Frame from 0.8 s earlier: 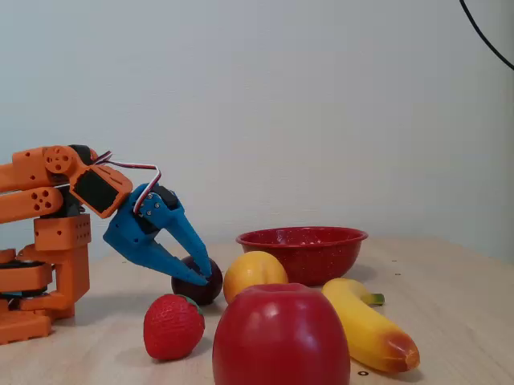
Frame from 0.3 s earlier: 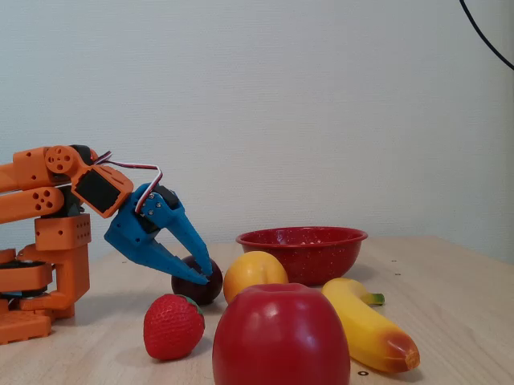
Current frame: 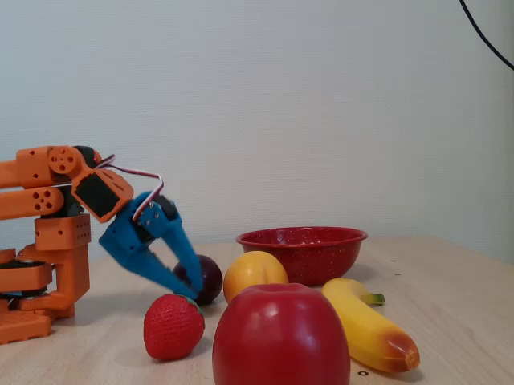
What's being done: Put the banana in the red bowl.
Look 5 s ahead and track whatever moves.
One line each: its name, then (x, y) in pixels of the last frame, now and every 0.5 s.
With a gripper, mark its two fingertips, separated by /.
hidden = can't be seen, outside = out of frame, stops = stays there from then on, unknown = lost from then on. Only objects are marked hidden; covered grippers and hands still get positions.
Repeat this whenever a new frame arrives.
blue gripper: (196, 297)/(200, 290) (181, 270)/(187, 265) (198, 242)/(210, 238) (216, 225)/(242, 217) (236, 253)/(313, 225) (256, 281)/(383, 233) (266, 299)/(405, 247) (273, 314)/(414, 263) (280, 328)/(423, 278) (286, 331)/(409, 297) (291, 331)/(389, 316)

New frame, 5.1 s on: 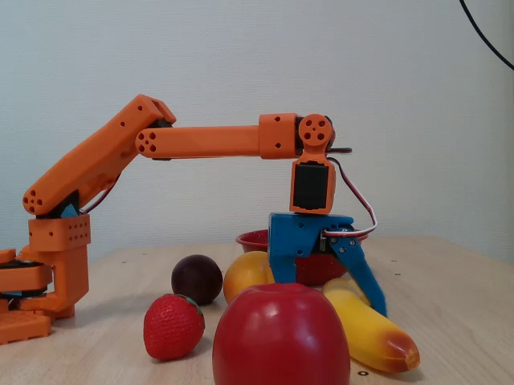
yellow banana: (366, 326) (363, 326) (337, 316) (309, 252) (295, 186) (285, 179) (276, 208) (294, 228) (297, 230) (307, 231) (315, 231)
blue gripper: (292, 331)/(385, 320) (308, 330)/(373, 324) (290, 322)/(352, 318) (272, 265)/(332, 254) (263, 207)/(314, 188) (252, 200)/(291, 181) (241, 225)/(272, 209) (260, 245)/(292, 228) (260, 241)/(294, 225) (263, 206)/(281, 196) (258, 186)/(263, 180)

